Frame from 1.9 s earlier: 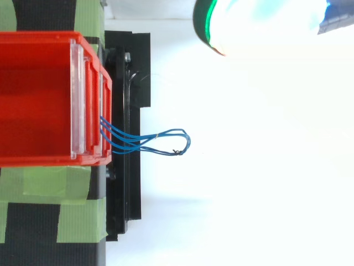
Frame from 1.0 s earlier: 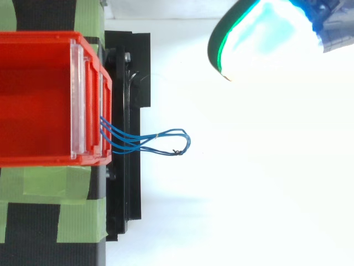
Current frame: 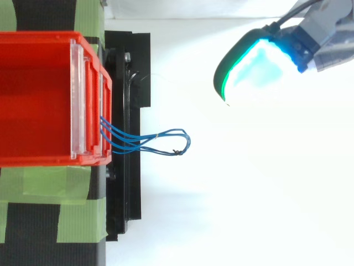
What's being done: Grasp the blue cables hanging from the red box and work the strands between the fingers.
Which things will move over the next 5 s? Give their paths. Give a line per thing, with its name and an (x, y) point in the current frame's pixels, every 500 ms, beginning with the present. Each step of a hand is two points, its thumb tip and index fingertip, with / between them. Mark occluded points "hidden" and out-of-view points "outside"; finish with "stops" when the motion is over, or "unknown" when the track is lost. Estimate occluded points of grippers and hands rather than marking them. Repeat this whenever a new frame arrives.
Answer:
five-fingered robot hand: (353, 133)/(230, 103) (353, 120)/(229, 97) (353, 108)/(228, 91) (338, 110)/(218, 100) (315, 123)/(200, 114) (259, 146)/(169, 133) (239, 155)/(156, 142) (218, 163)/(143, 150) (214, 157)/(135, 138) (209, 150)/(127, 126) (202, 145)/(131, 125)

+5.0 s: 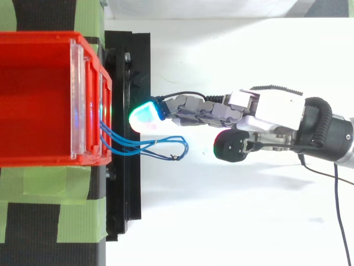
blue cable bundle: (144, 145) (144, 145) (144, 145) (144, 145) (145, 146) (147, 148) (149, 150) (151, 152) (156, 149) (161, 146) (165, 143)
five-fingered robot hand: (202, 145)/(131, 125) (191, 161)/(117, 130) (188, 167)/(117, 134) (189, 171)/(118, 137) (190, 174)/(117, 141) (189, 175)/(118, 141) (188, 175)/(118, 142) (187, 176)/(119, 143) (187, 180)/(123, 150) (187, 185)/(128, 159) (188, 188)/(135, 167)

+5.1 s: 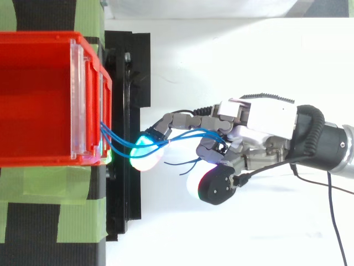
blue cable bundle: (165, 143) (164, 141) (165, 142) (166, 139) (166, 135) (167, 132) stops
five-fingered robot hand: (189, 187)/(137, 168) (185, 176)/(142, 170) (190, 179)/(150, 182) (191, 172)/(152, 173) (192, 165)/(153, 165) (194, 158)/(155, 157) (193, 163)/(159, 159) stops

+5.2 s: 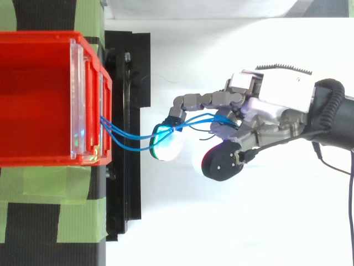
blue cable bundle: (168, 131) (168, 131) (168, 130) (167, 126) (167, 122) (167, 120) (167, 121) (168, 121) (169, 126) (172, 133) (173, 136)
five-fingered robot hand: (193, 166)/(161, 160) (193, 166)/(161, 161) (188, 159)/(158, 157) (175, 141)/(152, 146) (163, 124)/(145, 136) (158, 119)/(145, 132) (160, 124)/(148, 133) (161, 129)/(151, 134) (163, 140)/(157, 141) (165, 152)/(163, 150) (169, 166)/(163, 153)

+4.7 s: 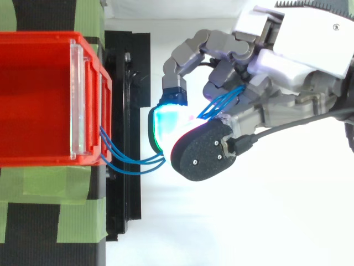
blue cable bundle: (173, 136) (173, 137) (172, 138) (171, 139) (170, 134) (170, 130) (170, 130) (169, 126) (169, 125) (169, 116) (169, 121)
five-fingered robot hand: (165, 157)/(165, 153) (171, 172)/(162, 153) (167, 173)/(169, 156) (160, 168)/(166, 157) (154, 160)/(161, 151) (148, 152)/(155, 145) (147, 155)/(156, 147) (143, 151)/(150, 143) (142, 152)/(149, 143) (134, 126)/(132, 130) (141, 142)/(144, 137)

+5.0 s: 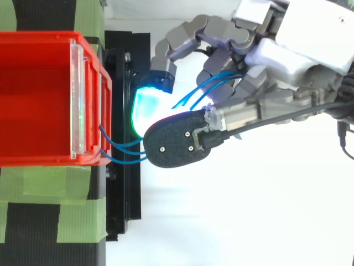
five-fingered robot hand: (141, 142)/(144, 137) (148, 151)/(154, 144) (156, 153)/(163, 145) (150, 147)/(165, 144) (143, 143)/(164, 143) (143, 141)/(165, 141) (145, 141)/(166, 141) (147, 141)/(168, 142) stops

